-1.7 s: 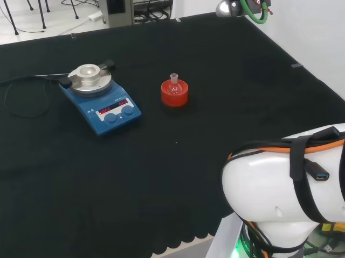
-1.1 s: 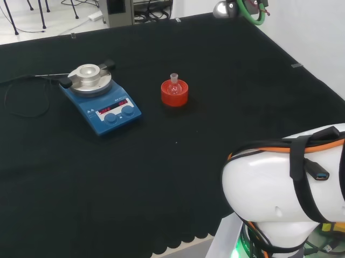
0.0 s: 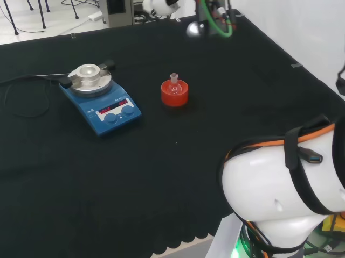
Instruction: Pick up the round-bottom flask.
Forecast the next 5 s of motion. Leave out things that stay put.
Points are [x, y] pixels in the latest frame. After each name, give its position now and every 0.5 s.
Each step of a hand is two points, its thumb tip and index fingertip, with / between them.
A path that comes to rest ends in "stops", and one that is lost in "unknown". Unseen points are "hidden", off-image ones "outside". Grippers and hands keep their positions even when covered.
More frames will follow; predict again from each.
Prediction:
white and black robot hand: [146, 6]/[157, 0] [159, 15]/[171, 3] [172, 25]/[185, 6] [197, 15]/[211, 1] [204, 22]/[217, 8] [181, 54]/[192, 35] [174, 62]/[183, 44] [174, 71]/[182, 52] [173, 79]/[180, 61] [172, 81]/[179, 64] [171, 82]/[178, 66]

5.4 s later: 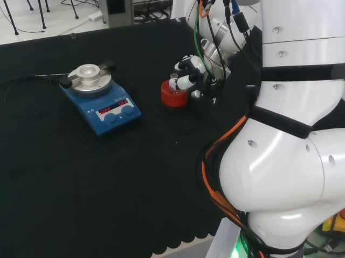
white and black robot hand: [171, 83]/[177, 68] [172, 84]/[177, 72] [172, 83]/[177, 72] [171, 82]/[174, 74] [170, 81]/[171, 75] [172, 75]/[174, 71] [172, 71]/[174, 67] [167, 73]/[171, 67] [162, 76]/[168, 67] [162, 78]/[169, 68] [163, 81]/[170, 71]

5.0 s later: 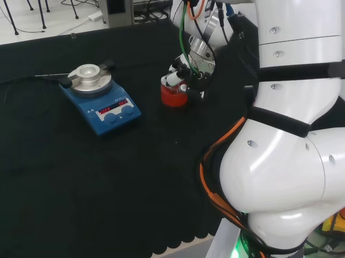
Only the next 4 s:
clear glass round-bottom flask: [173, 85] [173, 85] [173, 85] [173, 85] [173, 85] [173, 83] [172, 79] [172, 76] [172, 69]
white and black robot hand: [163, 81]/[170, 71] [164, 82]/[171, 73] [163, 82]/[170, 74] [162, 82]/[168, 76] [162, 81]/[168, 75] [163, 79]/[169, 73] [165, 76]/[168, 70] [167, 72]/[169, 66] [167, 65]/[170, 58]

